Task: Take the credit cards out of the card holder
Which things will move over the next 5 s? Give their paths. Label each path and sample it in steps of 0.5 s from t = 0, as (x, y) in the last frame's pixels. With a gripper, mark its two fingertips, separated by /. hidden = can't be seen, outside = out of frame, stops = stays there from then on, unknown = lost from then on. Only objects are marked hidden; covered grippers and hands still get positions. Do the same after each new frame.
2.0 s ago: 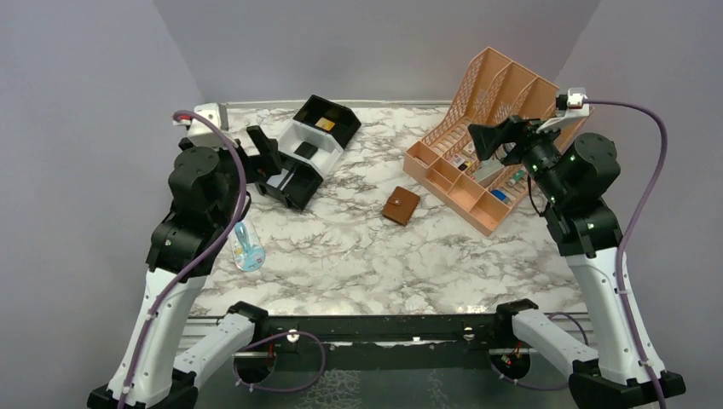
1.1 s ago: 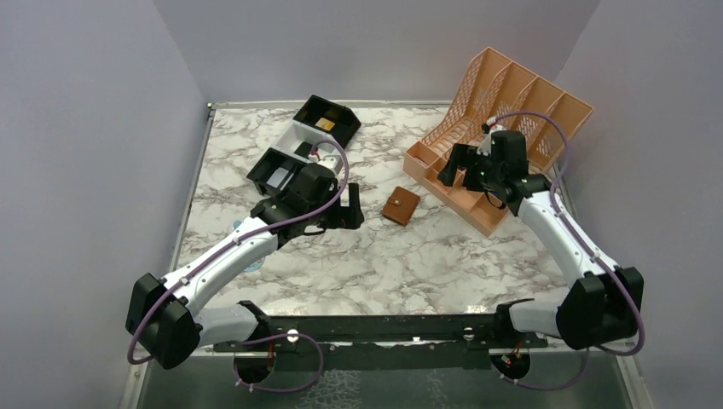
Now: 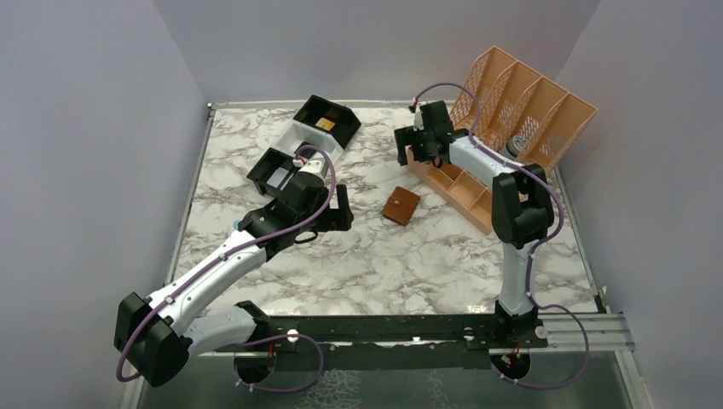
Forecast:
brown leather card holder: (400, 206) (400, 206) (400, 206) (400, 206) (400, 206) (400, 211) (400, 251) (400, 284) stops
orange mesh desk organizer: (500, 137) (505, 132) (510, 129) stops
robot's left gripper: (322, 217)/(353, 216) (320, 216)/(351, 215) (297, 209)/(330, 203) (267, 204)/(298, 192) (266, 201)/(296, 186) (271, 207)/(300, 193) (269, 209)/(299, 197) (262, 208)/(294, 200) (242, 209)/(276, 198) stops
robot's right gripper: (401, 159)/(427, 153) (404, 134)/(432, 132) (416, 115)/(444, 115) (424, 119)/(451, 117) (405, 118)/(428, 113) (386, 183)/(402, 180) (385, 243)/(401, 237) (355, 203)/(373, 193) (308, 168)/(321, 157) (294, 164)/(304, 155) (296, 166)/(303, 159)

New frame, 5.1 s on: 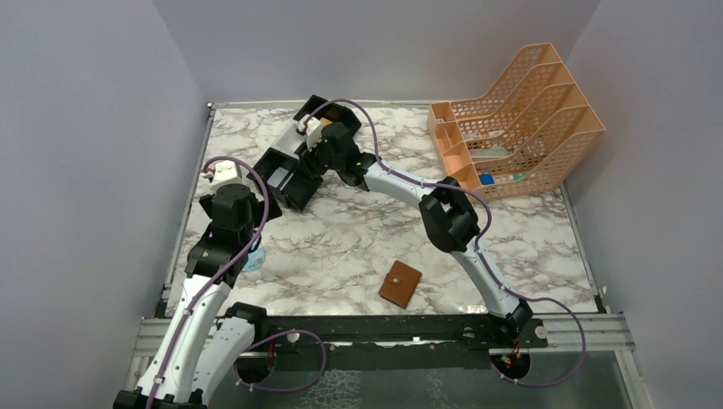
black and white three-compartment tray: (306, 151) (316, 156) (344, 169) (372, 184) (379, 196) stops
robot's left gripper: (237, 208)/(271, 196) (237, 208)/(271, 196) (237, 209)/(271, 196) (238, 209)/(272, 197) (240, 209)/(274, 197) (245, 209)/(279, 199) (302, 216)/(329, 217) (360, 259)/(383, 272) (381, 271)/(397, 283) (381, 279)/(391, 287) (387, 279)/(388, 279)
robot's right gripper: (297, 166)/(304, 159) (312, 175)/(317, 171) (337, 188)/(342, 186) (349, 206)/(355, 205) (353, 212)/(362, 213) (350, 215)/(375, 213) (406, 260)/(418, 262) (415, 275)/(424, 278) (406, 280)/(409, 281) (403, 278)/(406, 280) (398, 275)/(405, 279)

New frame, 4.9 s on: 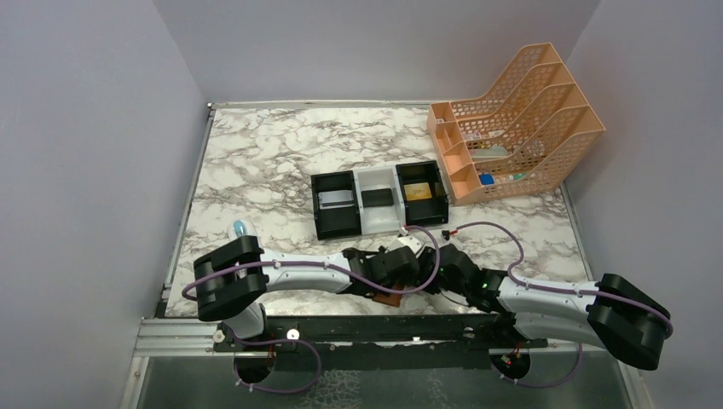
brown leather card holder: (390, 286) (383, 284) (382, 284) (382, 282) (378, 278) (376, 269) (381, 271) (383, 270) (378, 269) (373, 268) (380, 270)
robot's left gripper: (386, 279)/(388, 281) (378, 275)/(382, 278) (355, 268)/(371, 275) (353, 271)/(366, 275) (363, 274)/(363, 274) (371, 255)/(371, 255) (385, 261)/(385, 261) (361, 257)/(361, 257) (342, 264)/(342, 264) (339, 267)/(339, 267) (343, 276)/(343, 276)
robot's right gripper: (399, 276)/(406, 279) (398, 275)/(402, 277) (398, 275)/(402, 277) (397, 275)/(402, 277) (396, 274)/(404, 276) (401, 256)/(414, 260) (403, 256)/(416, 259) (394, 262)/(403, 264) (383, 272)/(391, 274) (378, 273)/(386, 275) (371, 272)/(378, 274)

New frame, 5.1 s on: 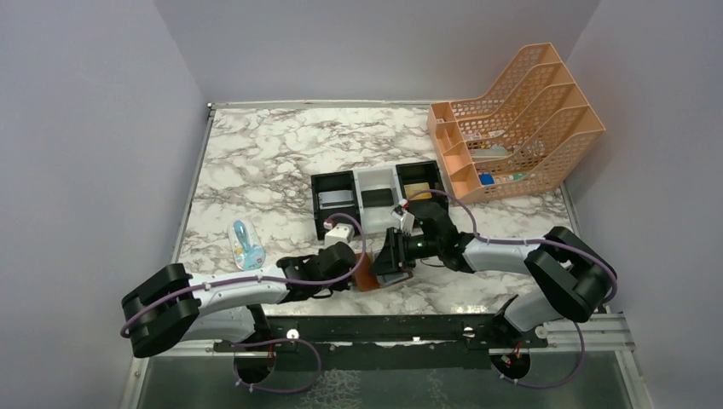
brown leather card holder: (382, 270) (392, 271) (392, 270) (396, 267) (396, 267) (396, 267) (394, 267) (392, 268) (395, 268) stops
robot's left gripper: (351, 277)/(351, 277) (354, 276)/(357, 276) (345, 273)/(366, 274) (355, 267)/(371, 267) (359, 267)/(368, 268) (362, 268)/(368, 269) (364, 268)/(368, 269) (364, 268)/(367, 269) (365, 270)/(367, 270) (363, 267)/(369, 268) (357, 261)/(371, 263)
robot's right gripper: (369, 271)/(376, 273) (367, 274)/(374, 276) (371, 271)/(376, 273) (377, 264)/(383, 266) (400, 250)/(410, 252) (403, 258)/(414, 260) (396, 259)/(405, 261) (393, 259)/(401, 261) (383, 260)/(389, 262) stops

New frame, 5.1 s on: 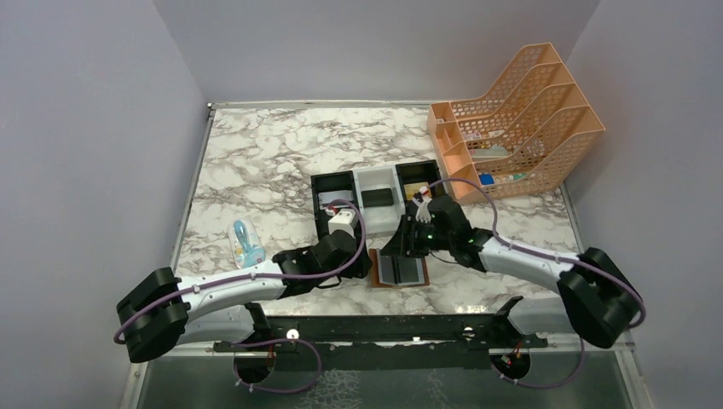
robot's left gripper: (357, 261)/(372, 263) (367, 257)/(386, 261) (369, 266)/(380, 269) (370, 267)/(378, 269) (370, 269)/(377, 271) (373, 269)/(378, 270) stops
robot's right gripper: (382, 252)/(390, 253) (398, 248)/(405, 250) (394, 260)/(400, 261) (390, 267)/(396, 268) (391, 266)/(397, 267) (392, 267)/(397, 268) (394, 268)/(397, 268) (395, 264)/(400, 264) (393, 266)/(395, 266) (395, 270)/(397, 270) (402, 267)/(402, 267)

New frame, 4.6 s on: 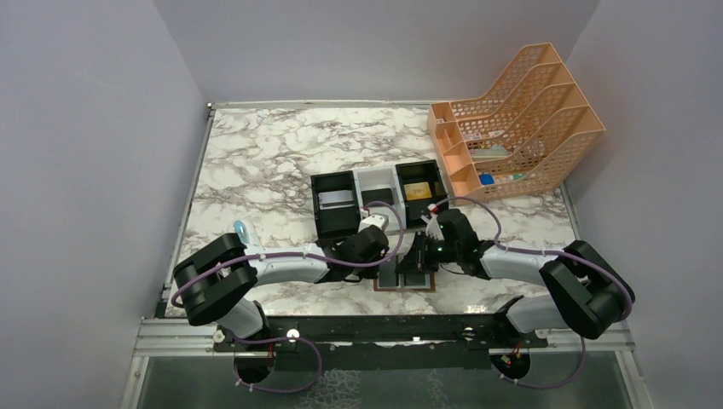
black credit card: hidden (404, 269) (404, 271) (404, 271) (404, 271) (404, 271) (404, 270) (408, 263) (413, 250) (415, 245) (420, 241)
robot's left gripper: (376, 269)/(379, 270) (378, 267)/(380, 268) (371, 264)/(387, 269) (391, 260)/(403, 263) (385, 273)/(391, 274) (387, 271)/(390, 272) (388, 271)/(392, 271) (387, 269)/(390, 270) (373, 261)/(389, 265) (331, 241)/(363, 246) (313, 241)/(346, 247)
robot's right gripper: (396, 270)/(396, 270) (405, 267)/(405, 267) (406, 271)/(406, 271) (406, 271)/(406, 271) (406, 270)/(406, 270) (403, 268)/(406, 269) (399, 270)/(401, 271) (407, 262)/(407, 262) (415, 250)/(415, 250) (417, 247)/(417, 247) (424, 246)/(424, 246)

